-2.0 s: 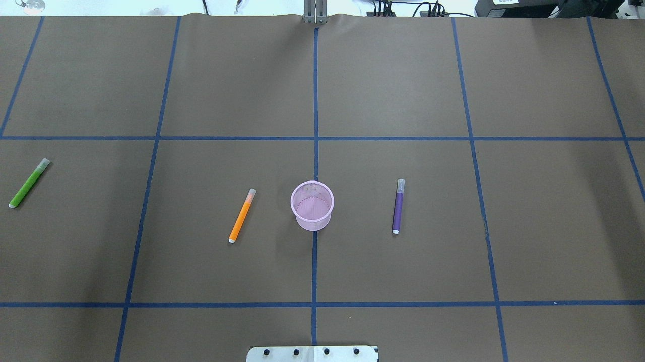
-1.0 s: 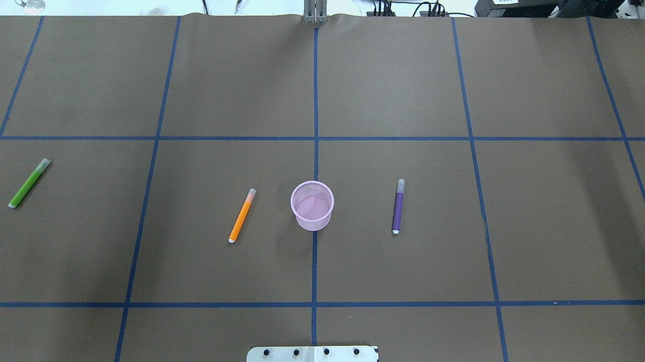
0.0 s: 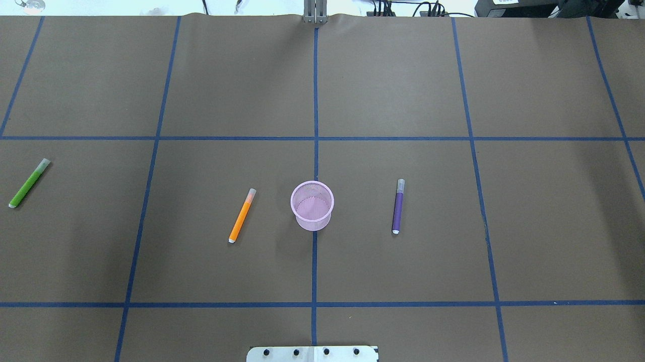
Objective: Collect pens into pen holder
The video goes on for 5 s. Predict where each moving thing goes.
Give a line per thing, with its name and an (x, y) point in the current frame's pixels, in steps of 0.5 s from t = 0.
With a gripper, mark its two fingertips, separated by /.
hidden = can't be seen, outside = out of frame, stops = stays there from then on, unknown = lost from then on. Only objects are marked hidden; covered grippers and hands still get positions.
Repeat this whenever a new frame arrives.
yellow pen: hidden hidden hidden hidden hidden hidden hidden (628, 148) (577, 119) (488, 102) (417, 121)
robot's right gripper: outside outside outside outside outside outside outside (632, 152)/(637, 149) (570, 111)/(574, 108) (483, 90)/(487, 86) (380, 114)/(385, 111)

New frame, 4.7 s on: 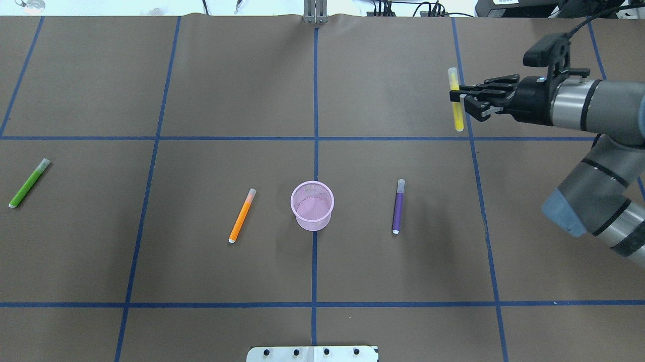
yellow pen: (456, 100) (396, 133) (336, 167) (312, 193) (309, 195) stops
robot's left gripper: outside outside outside outside outside outside outside (4, 142)/(30, 158) (19, 153)/(45, 168) (30, 161)/(47, 172) (30, 171)/(42, 179)
robot's right gripper: (450, 94)/(454, 90) (346, 129)/(351, 125) (314, 160)/(321, 156) (304, 180)/(323, 168) (293, 171)/(330, 148) (340, 113)/(377, 98) (434, 88)/(473, 82) (519, 83)/(558, 79) (556, 86)/(594, 79) stops

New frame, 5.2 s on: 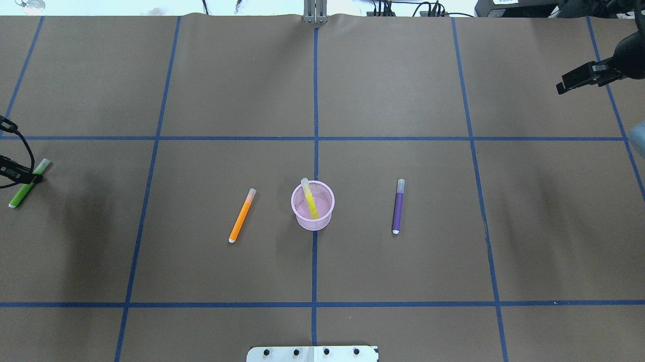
green pen: (29, 183) (31, 179) (49, 162) (128, 146) (205, 131) (246, 152) (287, 173) (321, 191) (322, 197) stops
robot's left gripper: (30, 173)/(42, 181) (35, 176)/(40, 179) (54, 157)/(58, 161) (114, 125)/(117, 130) (211, 124)/(214, 130) (293, 169)/(296, 175) (315, 183)/(319, 189) (324, 181)/(327, 187) (313, 167)/(327, 187) (304, 160)/(325, 189) (278, 151)/(304, 179)
robot's right gripper: (560, 89)/(597, 81) (560, 89)/(598, 82) (561, 90)/(598, 83) (561, 90)/(599, 83) (561, 89)/(599, 82) (561, 89)/(599, 81) (561, 89)/(599, 81) (562, 89)/(599, 81) (561, 89)/(599, 81) (559, 86)/(597, 79) (544, 87)/(583, 83)

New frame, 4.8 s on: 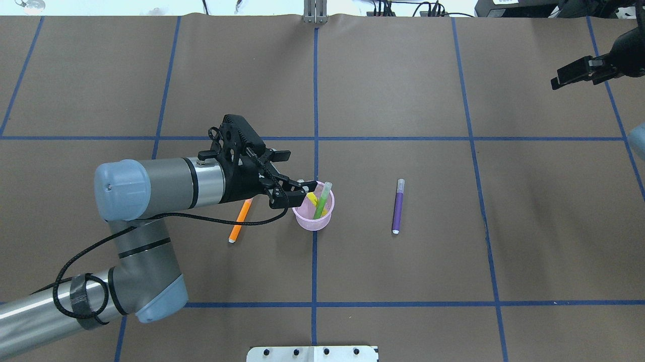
purple pen: (398, 206) (398, 206) (398, 206) (398, 206) (398, 206) (398, 206) (398, 205) (399, 203) (399, 200) (396, 189) (376, 150)
robot's left gripper: (291, 156)/(315, 184) (241, 138)/(271, 164) (179, 126)/(213, 144) (171, 124)/(205, 141) (171, 123)/(205, 141) (172, 123)/(206, 141) (172, 121)/(207, 139) (173, 120)/(208, 139) (173, 121)/(208, 139) (174, 122)/(208, 140) (180, 132)/(213, 150)
robot's right gripper: (554, 84)/(592, 79) (518, 98)/(557, 97) (474, 130)/(513, 130) (428, 159)/(467, 160) (393, 175)/(431, 181) (388, 187)/(423, 194) (387, 200)/(410, 204) (390, 205)/(409, 208) (394, 205)/(404, 206) (395, 189)/(402, 190) (372, 149)/(379, 149)

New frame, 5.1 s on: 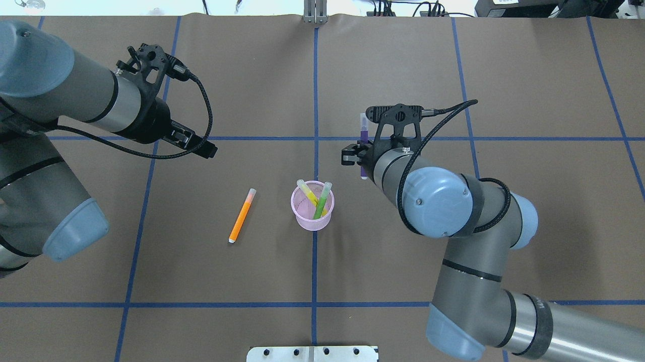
purple pen: (364, 146) (329, 151) (313, 164) hidden hidden (315, 212) stops
robot's left gripper: (180, 133)/(213, 152) (180, 135)/(213, 154) (179, 136)/(211, 155) (180, 135)/(213, 154) (181, 136)/(213, 155) (183, 142)/(215, 160) (198, 169)/(233, 182) (215, 197)/(245, 208) (234, 204)/(252, 211) (240, 204)/(254, 209) (239, 205)/(252, 210)
robot's right gripper: (362, 146)/(369, 146) (319, 150)/(327, 149) (304, 163)/(312, 162) (294, 174)/(321, 170) (286, 171)/(329, 166) (302, 144)/(344, 141) (372, 102)/(413, 104) (476, 69)/(516, 65) (537, 67)/(575, 58) (554, 69)/(592, 58) (555, 69)/(593, 59)

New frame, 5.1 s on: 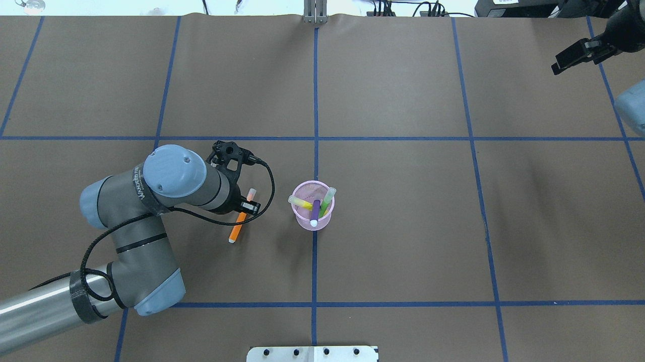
yellow pen: (306, 205) (306, 205) (306, 205) (306, 205) (306, 205) (306, 205) (306, 205) (305, 217) stops
orange pen: (242, 215) (246, 206) (259, 188) (297, 167) (326, 165) (325, 175) (323, 189) (327, 202) (328, 202) (322, 210) (315, 219)
pink pen holder cup: (312, 205) (312, 205) (312, 205) (312, 205) (312, 205) (312, 205) (313, 205) (307, 218) stops
robot's left gripper: (239, 205)/(251, 210) (243, 205)/(249, 208) (264, 176)/(270, 178) (314, 154)/(319, 157) (331, 155)/(335, 159) (331, 166)/(335, 171) (326, 178)/(330, 184) (333, 194)/(336, 200) (334, 193)/(337, 199) (330, 189)/(338, 204) (320, 179)/(338, 210)

